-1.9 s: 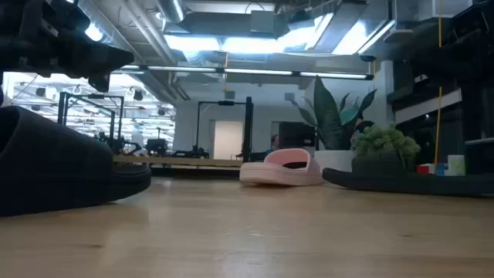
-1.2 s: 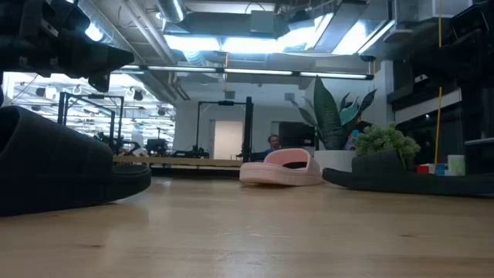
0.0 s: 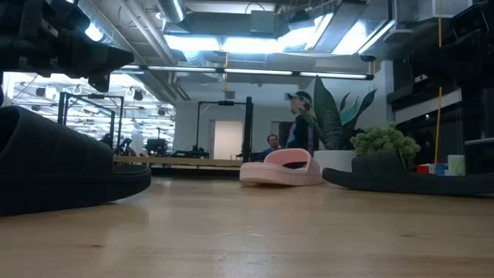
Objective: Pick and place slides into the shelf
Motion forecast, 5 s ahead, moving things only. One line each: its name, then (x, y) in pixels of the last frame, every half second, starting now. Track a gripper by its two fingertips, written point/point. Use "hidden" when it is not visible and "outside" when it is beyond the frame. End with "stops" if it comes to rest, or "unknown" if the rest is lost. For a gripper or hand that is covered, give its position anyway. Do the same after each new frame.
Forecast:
robot's left gripper: (133, 58)/(133, 58) (133, 58)/(133, 58) (133, 58)/(133, 58) (133, 58)/(133, 58) (133, 58)/(133, 58) (133, 58)/(133, 58) (133, 58)/(133, 58) (133, 58)/(133, 58) (129, 56)/(129, 56) (129, 75)/(129, 75) (127, 80)/(127, 80)
robot's right gripper: (415, 56)/(412, 58) (415, 56)/(412, 58) (415, 56)/(412, 58) (415, 56)/(412, 58) (415, 56)/(412, 58) (415, 56)/(412, 58) (415, 56)/(412, 58) (415, 56)/(412, 58) (415, 56)/(412, 58) (415, 59)/(414, 59) (407, 65)/(406, 65)

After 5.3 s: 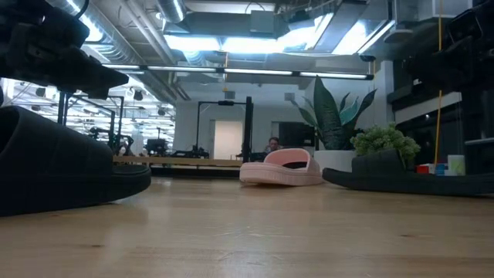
robot's left gripper: (127, 80)/(127, 80) (127, 80)/(127, 80) (127, 80)/(127, 80) (127, 80)/(127, 80) (127, 80)/(127, 80) (127, 81)/(127, 81) (130, 68)/(130, 68) (130, 66)/(130, 66) (128, 62)/(128, 62) (128, 47)/(128, 47) (131, 51)/(131, 51)
robot's right gripper: (407, 65)/(406, 66) (407, 65)/(405, 66) (407, 65)/(405, 66) (407, 65)/(405, 66) (408, 65)/(406, 66) (408, 65)/(406, 66) (407, 65)/(405, 66) (407, 65)/(405, 66) (407, 65)/(405, 66) (407, 49)/(406, 50) (408, 21)/(408, 21)

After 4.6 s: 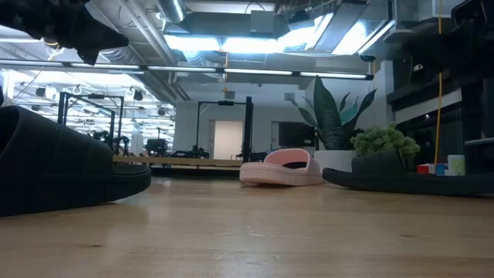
robot's left gripper: (128, 45)/(128, 45) (132, 45)/(132, 45) (129, 44)/(129, 44) (101, 49)/(101, 49) (77, 62)/(77, 62) (55, 95)/(55, 95) (60, 101)/(60, 101) (68, 99)/(68, 99) (76, 96)/(70, 100) (69, 119)/(63, 126) (69, 134)/(63, 141)
robot's right gripper: (408, 40)/(406, 41) (406, 14)/(405, 14) (372, 23)/(372, 23) (357, 40)/(357, 41) (348, 44)/(348, 44) (336, 55)/(335, 56) (333, 66)/(332, 66) stops

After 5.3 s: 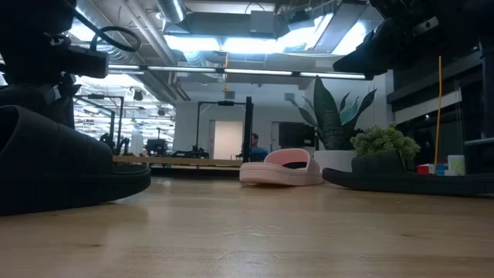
pink slide sandal: hidden hidden hidden (62, 141) (88, 97) (121, 74) (157, 78) (192, 96) (210, 116) (218, 130) (222, 131)
robot's left gripper: (72, 135)/(67, 143) (74, 139)/(69, 146) (71, 143)/(70, 143) (80, 125)/(80, 125) (106, 81)/(106, 81) (133, 65)/(133, 65) (177, 63)/(177, 63) (205, 75)/(205, 75) (218, 105)/(218, 105) (222, 116)/(222, 116) (225, 117)/(225, 117)

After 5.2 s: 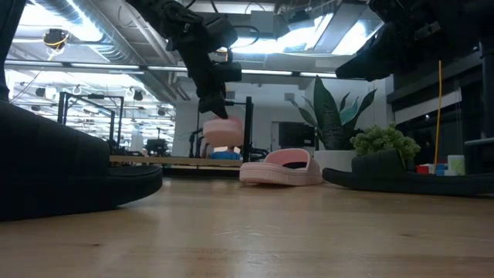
pink slide sandal: (224, 131) (226, 139) (227, 141) (227, 142) stops
robot's left gripper: (225, 117)/(225, 117) (226, 131)/(226, 131) (228, 130)/(228, 130) (228, 131)/(228, 132) (228, 129)/(228, 133) (228, 128)/(228, 134) (227, 115)/(227, 121) (225, 72)/(226, 78) (226, 48)/(227, 52) (236, 40)/(235, 38) (260, 74)/(258, 76)

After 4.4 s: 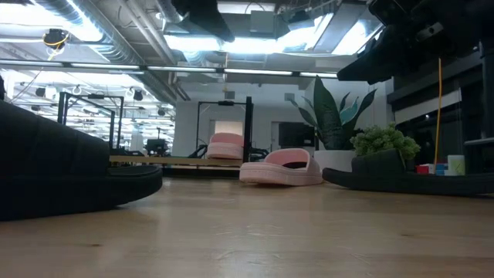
robot's left gripper: (232, 40)/(232, 40) (251, 68)/(249, 69) (266, 98)/(264, 102) (259, 102)/(258, 105) (252, 86)/(251, 85) (205, 56)/(203, 52) (186, 62)/(183, 59) (185, 65)/(182, 62) stops
robot's right gripper: (337, 75)/(337, 75) (338, 74)/(337, 75) (338, 74)/(337, 75) (330, 83)/(329, 84) (322, 90)/(322, 92) (307, 130)/(309, 126) (292, 140)/(297, 137) (300, 151)/(304, 147) (302, 154)/(307, 151) (303, 158)/(308, 154) (307, 156)/(307, 155)

